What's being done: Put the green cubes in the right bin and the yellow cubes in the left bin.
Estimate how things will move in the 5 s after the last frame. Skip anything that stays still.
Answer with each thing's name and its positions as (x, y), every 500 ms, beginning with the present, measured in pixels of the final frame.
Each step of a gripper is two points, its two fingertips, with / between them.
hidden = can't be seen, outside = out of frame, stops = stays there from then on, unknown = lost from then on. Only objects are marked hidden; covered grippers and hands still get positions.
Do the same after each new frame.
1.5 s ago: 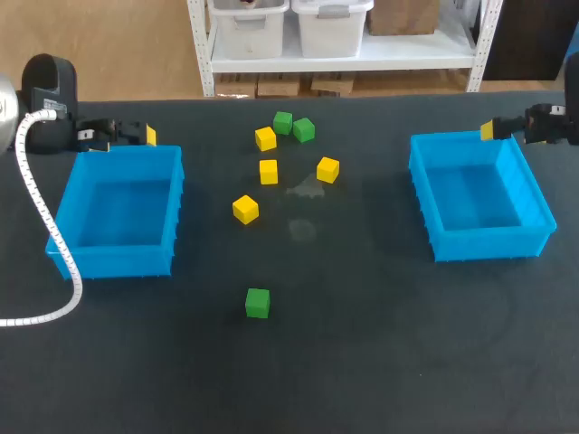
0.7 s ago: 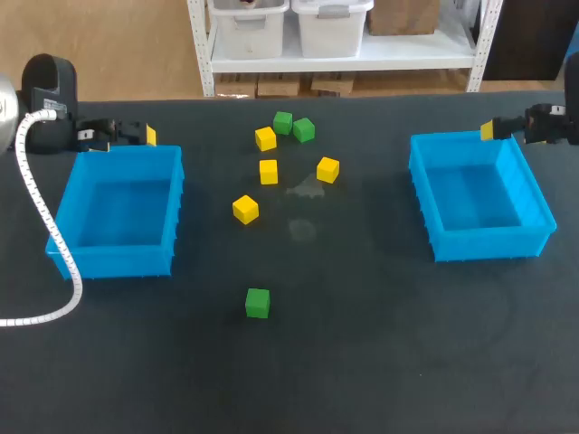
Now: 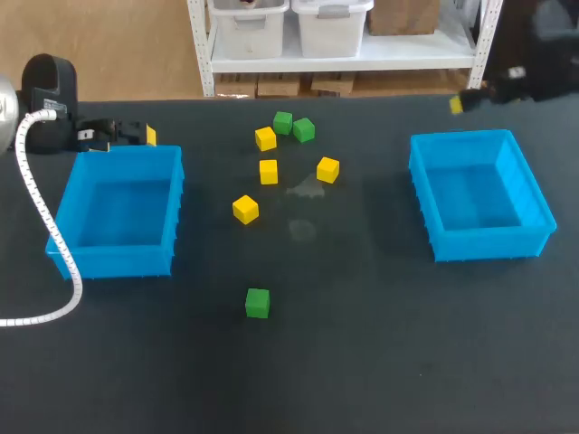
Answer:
green cube: (304, 130) (304, 130) (304, 130) (304, 130) (304, 130) hidden hidden hidden hidden (393, 104) (452, 125)
right gripper: (451, 107)/(503, 99) (408, 108)/(460, 100) (364, 109)/(418, 100) (323, 113)/(376, 102) (298, 130)/(343, 110) (293, 139)/(331, 116) (294, 141)/(325, 120) (299, 130)/(325, 114) (318, 115)/(339, 105) (381, 112)/(405, 103) (439, 133)/(464, 124)

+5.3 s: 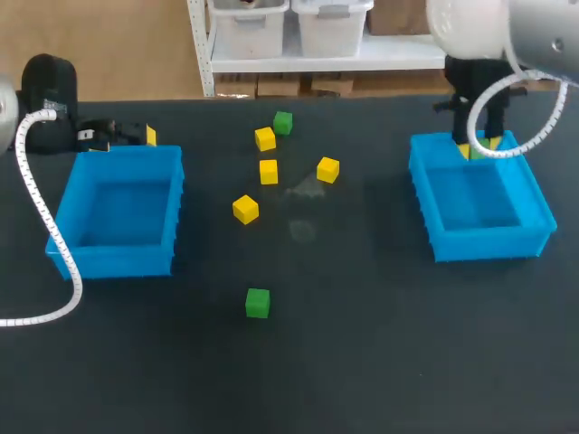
green cube: (479, 149) (472, 172) (467, 191) (467, 191) (467, 191) (467, 191) hidden hidden hidden hidden hidden
right gripper: (467, 157)/(492, 148) (451, 149)/(493, 135) (428, 131)/(484, 112) (381, 113)/(436, 93) (339, 103)/(391, 83) (314, 107)/(360, 83) (304, 117)/(342, 89) (295, 128)/(324, 96) (283, 132)/(309, 99) (276, 138)/(303, 108) (278, 138)/(299, 113)

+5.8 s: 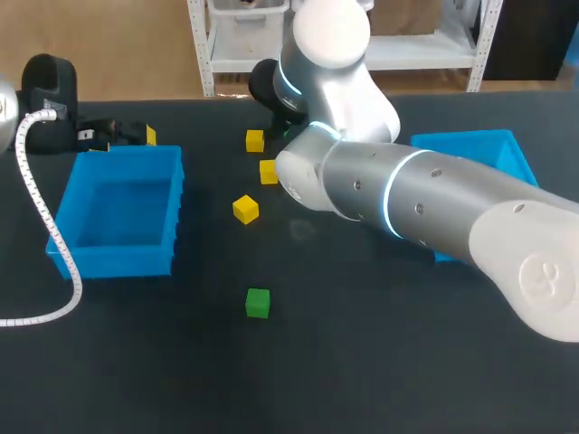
green cube: (287, 128) hidden hidden (380, 83) (419, 101) (483, 131) (486, 167) (485, 195) (486, 220) (487, 225) hidden
right gripper: (280, 137)/(292, 121) (289, 128)/(302, 111) (324, 111)/(339, 97) (358, 94)/(375, 82) (410, 106)/(431, 94) (473, 137)/(499, 124) (478, 159)/(512, 145) (433, 168)/(472, 147) (379, 175)/(422, 145) (339, 207)/(373, 163) (311, 240)/(336, 189)

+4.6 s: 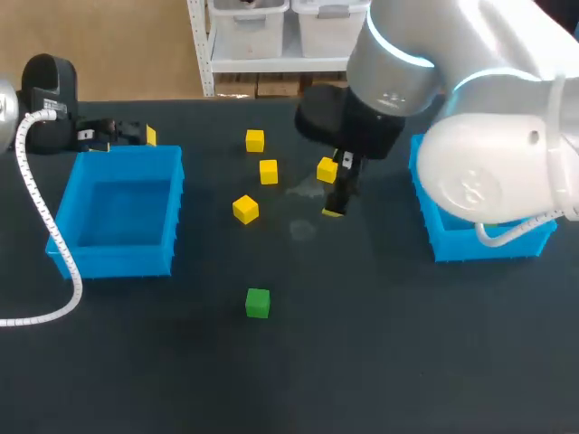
green cube: (258, 303) (258, 303) (258, 303) (258, 303) (258, 303) hidden hidden hidden (403, 153) (448, 145) (483, 145)
right gripper: (332, 214)/(364, 167) (306, 247)/(329, 194) (288, 283)/(305, 228) (265, 317)/(276, 263) (255, 328)/(263, 281) (260, 306)/(266, 274) (287, 267)/(293, 246) (341, 214)/(353, 195) (394, 160)/(413, 144) (438, 153)/(461, 140) (471, 152)/(496, 142)

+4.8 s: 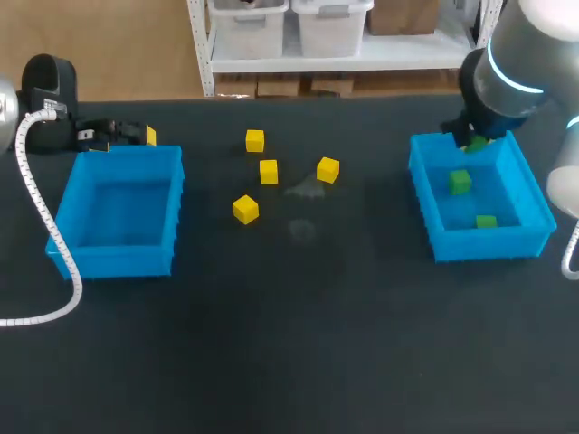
green cube: (476, 141) (489, 156) (497, 178) stops
yellow cube: (245, 210) (245, 210) (245, 210) (245, 210) (245, 210) (245, 210) (245, 210) (245, 210) (245, 210) (243, 203) (239, 192)
left gripper: (155, 137)/(109, 145) (155, 137)/(109, 145) (155, 137)/(109, 145) (155, 137)/(109, 145) (163, 138)/(117, 142) (204, 140)/(160, 127) (236, 166)/(197, 141) (248, 186)/(209, 160) (259, 207)/(221, 179) (259, 210)/(225, 185) (250, 200)/(224, 182)
right gripper: (464, 148)/(490, 138) (470, 153)/(504, 143) (459, 153)/(515, 143) (460, 155)/(522, 146) stops

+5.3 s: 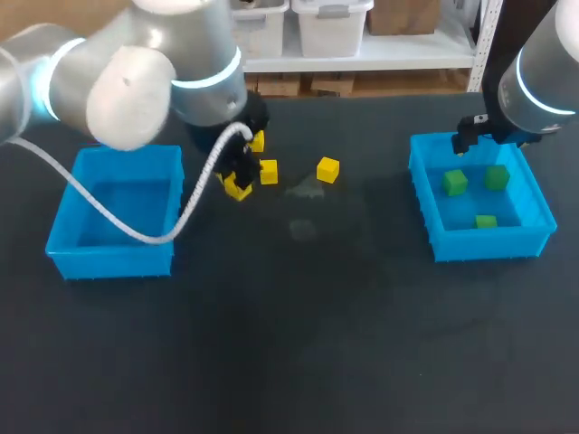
yellow cube: (236, 185) (194, 201) (152, 217) (109, 233) stops
yellow cube: (269, 172) (269, 172) (269, 172) (269, 172) (269, 172) (269, 172) (269, 172) (269, 172) (269, 172) (259, 157) (252, 147)
left gripper: (245, 194)/(223, 180) (216, 181)/(185, 165) (187, 168)/(146, 150) (158, 156)/(108, 136) (214, 148)/(176, 115) (246, 163)/(223, 124) (268, 171)/(253, 132) (270, 185)/(263, 147) (272, 191)/(265, 155) (266, 165)/(257, 142) (262, 149)/(252, 135)

